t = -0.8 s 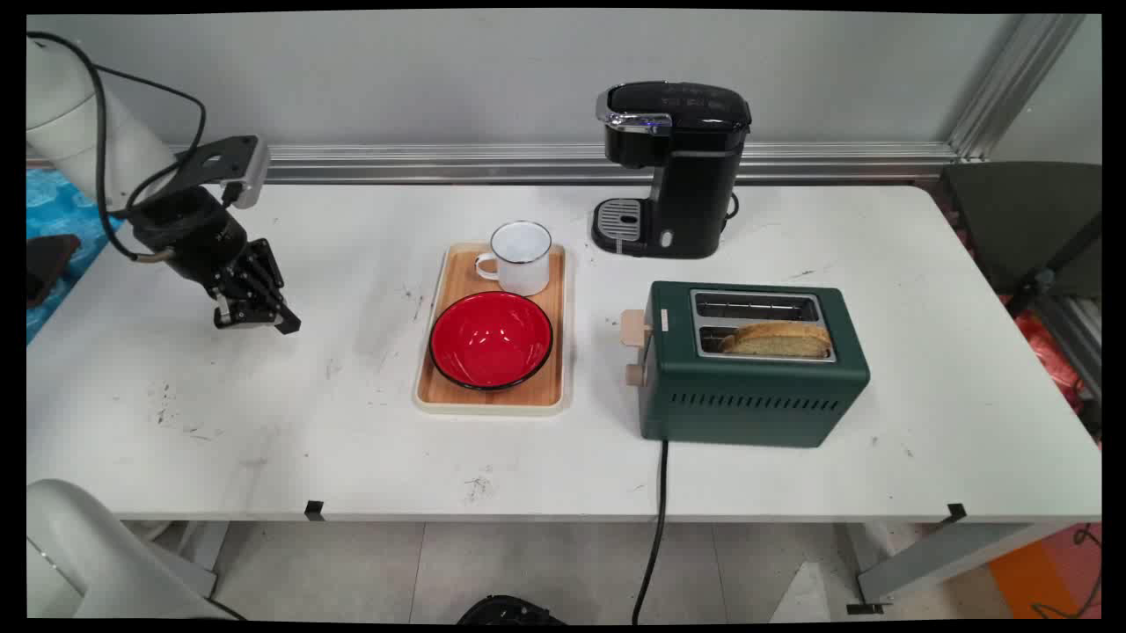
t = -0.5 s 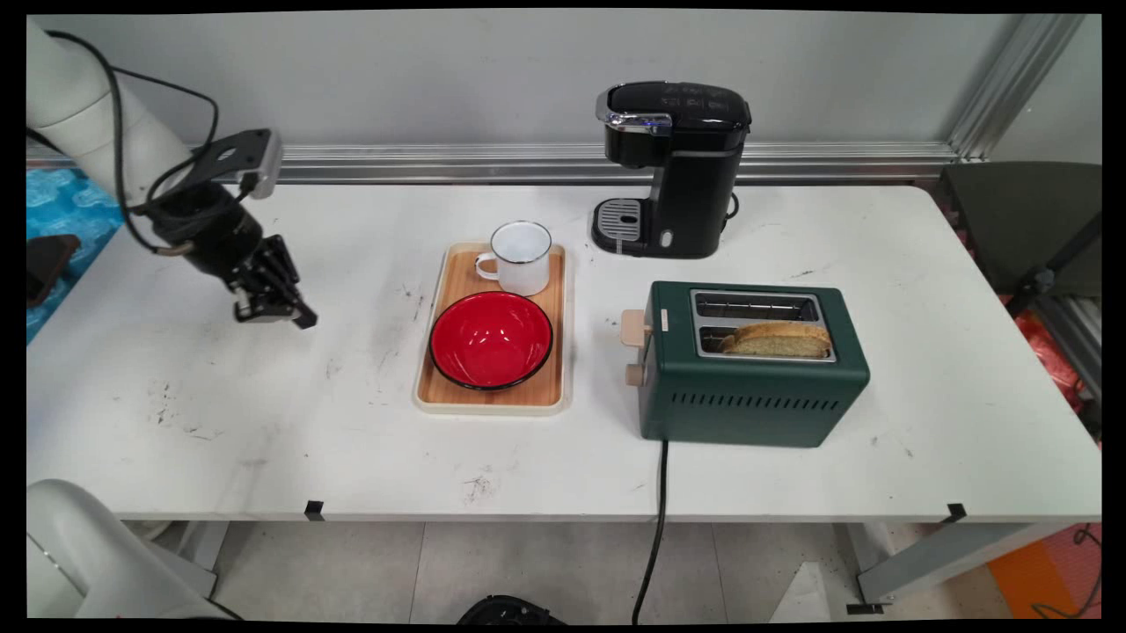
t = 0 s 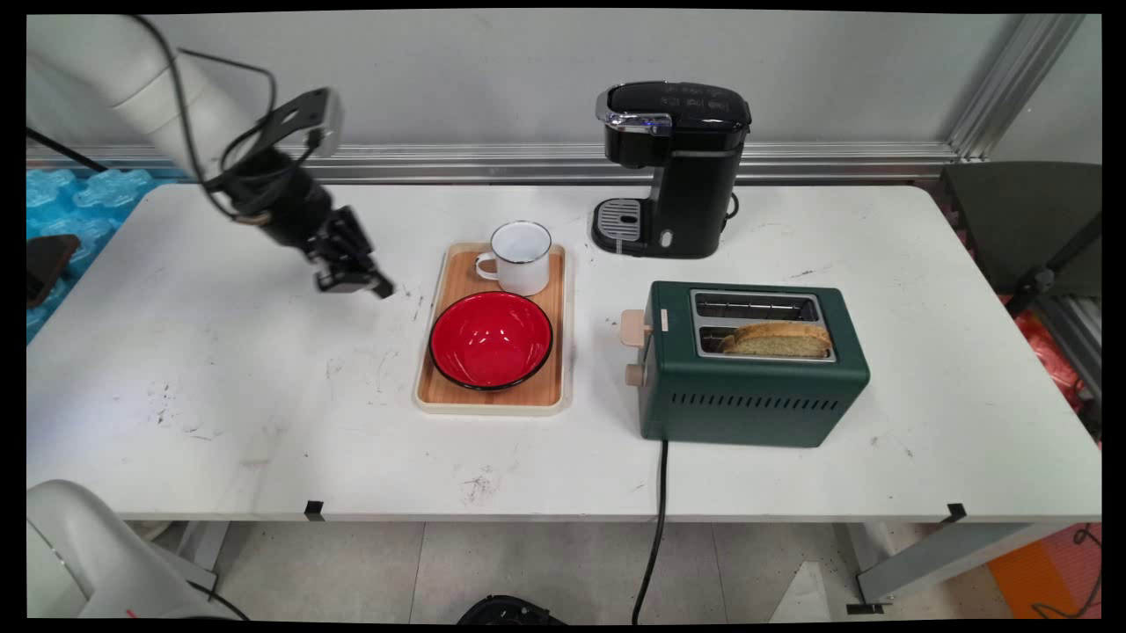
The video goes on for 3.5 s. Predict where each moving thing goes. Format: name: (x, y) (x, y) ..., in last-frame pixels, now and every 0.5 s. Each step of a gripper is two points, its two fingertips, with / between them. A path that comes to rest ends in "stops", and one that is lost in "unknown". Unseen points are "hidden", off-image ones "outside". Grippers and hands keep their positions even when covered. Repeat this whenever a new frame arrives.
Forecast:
black robot gripper: (384, 295)/(392, 288) (478, 284)/(487, 276) (568, 275)/(576, 266) (615, 290)/(624, 281) (635, 314)/(644, 306) (636, 328)/(645, 319) (637, 338)/(646, 329) (637, 343)/(646, 334)

